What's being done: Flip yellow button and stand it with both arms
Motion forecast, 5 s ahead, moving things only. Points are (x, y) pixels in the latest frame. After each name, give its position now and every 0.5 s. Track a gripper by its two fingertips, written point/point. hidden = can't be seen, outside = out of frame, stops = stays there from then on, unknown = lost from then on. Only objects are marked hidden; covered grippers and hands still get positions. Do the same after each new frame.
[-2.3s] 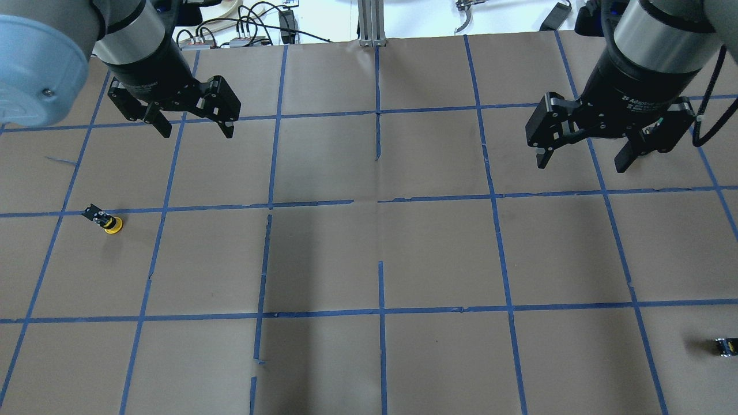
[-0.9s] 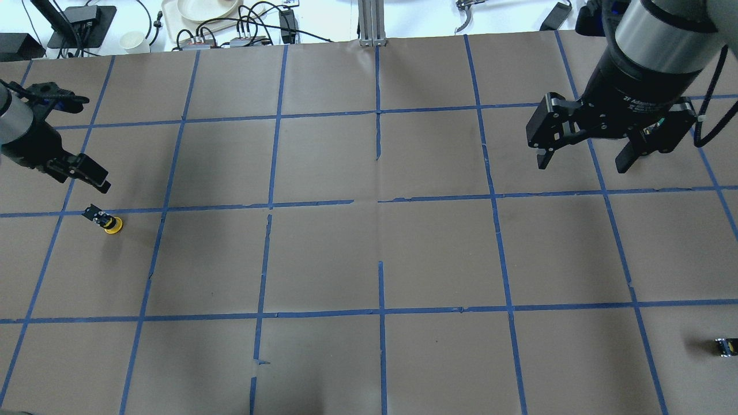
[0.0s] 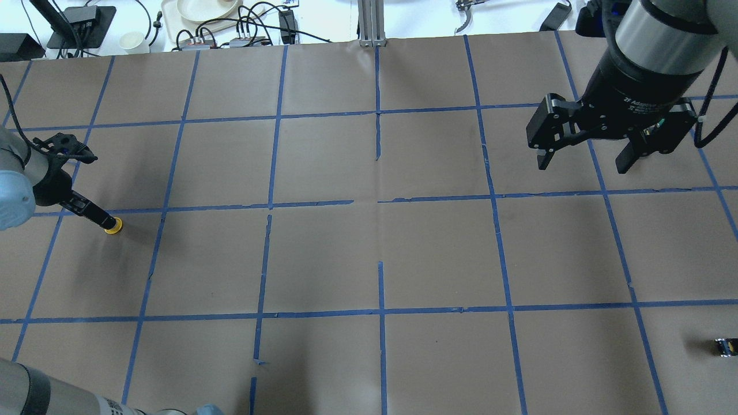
yellow push button: (104, 220) (102, 217) (120, 204) (207, 171) (277, 145) (336, 153) (368, 152) (372, 144) stops
robot's left gripper: (78, 206)/(107, 222) (84, 205)/(98, 213) (102, 195)/(115, 201) (184, 171)/(197, 172) (278, 151)/(287, 142) (339, 165)/(343, 151) (358, 166)/(359, 148) (360, 158)/(360, 139) stops
robot's right gripper: (545, 164)/(617, 168) (546, 164)/(618, 168) (546, 168)/(619, 172) (523, 151)/(592, 166) (491, 113)/(546, 155) (471, 77)/(506, 137) (447, 66)/(475, 132) (415, 88)/(445, 156) (392, 93)/(422, 163) stops

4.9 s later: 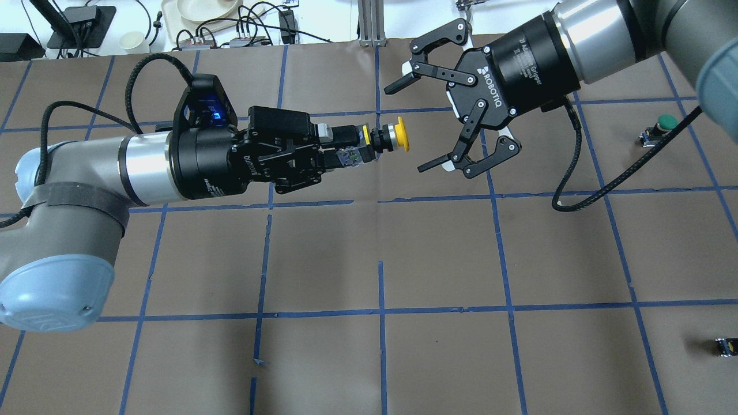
yellow push button: (372, 142) (372, 142) (372, 143) (372, 143) (374, 145) (374, 149) (374, 148) (398, 148) (462, 157) (552, 179) (628, 202)
robot's left gripper: (360, 157)/(360, 138) (360, 157)/(360, 138) (361, 158)/(361, 139) (361, 157)/(361, 139) (361, 158)/(361, 140) (361, 158)/(361, 140) (359, 163)/(359, 137) (349, 175)/(351, 133) (313, 205)/(339, 180) (215, 178)/(260, 166) (144, 137)/(202, 137)
robot's right gripper: (389, 95)/(419, 165) (388, 98)/(418, 169) (386, 109)/(416, 180) (387, 114)/(415, 181) (387, 118)/(411, 178) (387, 133)/(400, 165) (388, 132)/(401, 164) (402, 126)/(415, 157) (468, 129)/(485, 157) (556, 163)/(580, 177) (636, 190)/(659, 191)

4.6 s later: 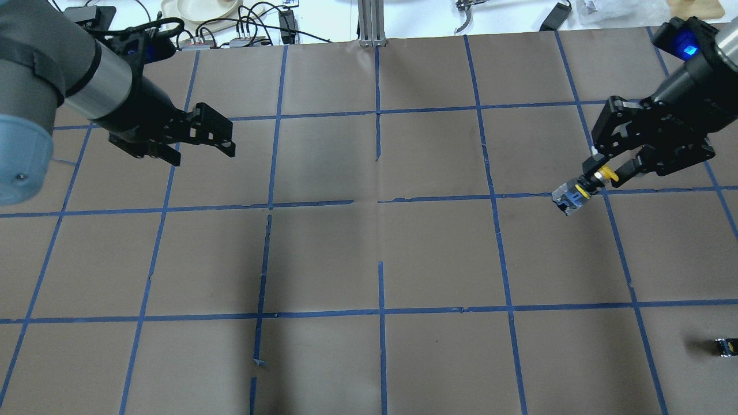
yellow push button: (582, 189) (641, 205) (676, 211) (695, 207) (708, 206) (702, 212) (697, 219) (693, 226) (690, 231) stops
robot's left gripper: (189, 164)/(238, 155) (145, 134)/(204, 136) (147, 128)/(204, 131) (146, 122)/(203, 125) (147, 119)/(203, 122) (145, 118)/(202, 121) (145, 118)/(202, 121) (145, 118)/(202, 121) (141, 118)/(198, 120) stops
robot's right gripper: (580, 170)/(604, 181) (644, 193)/(666, 191) (677, 203)/(693, 193) (715, 207)/(722, 191) (703, 202)/(706, 184) (702, 212)/(703, 194) (703, 222)/(703, 204) (697, 230)/(698, 205) (701, 239)/(711, 202) (695, 227)/(720, 200) (639, 181)/(686, 172)

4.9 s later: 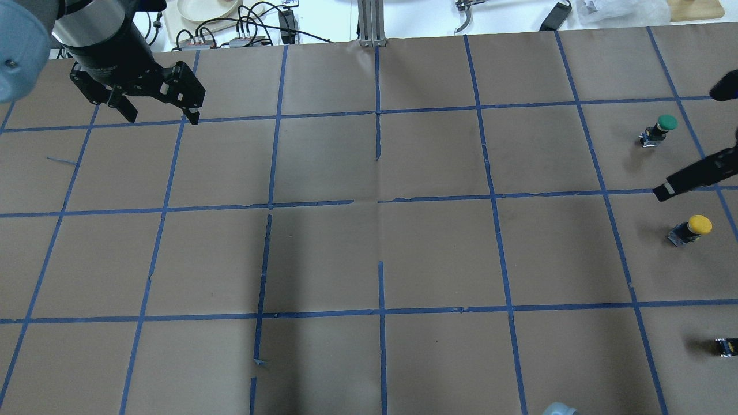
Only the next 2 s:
robot's right gripper: (653, 191)/(696, 179) (586, 172)/(648, 173) (553, 176)/(625, 182) (546, 181)/(620, 190) (543, 184)/(617, 193)

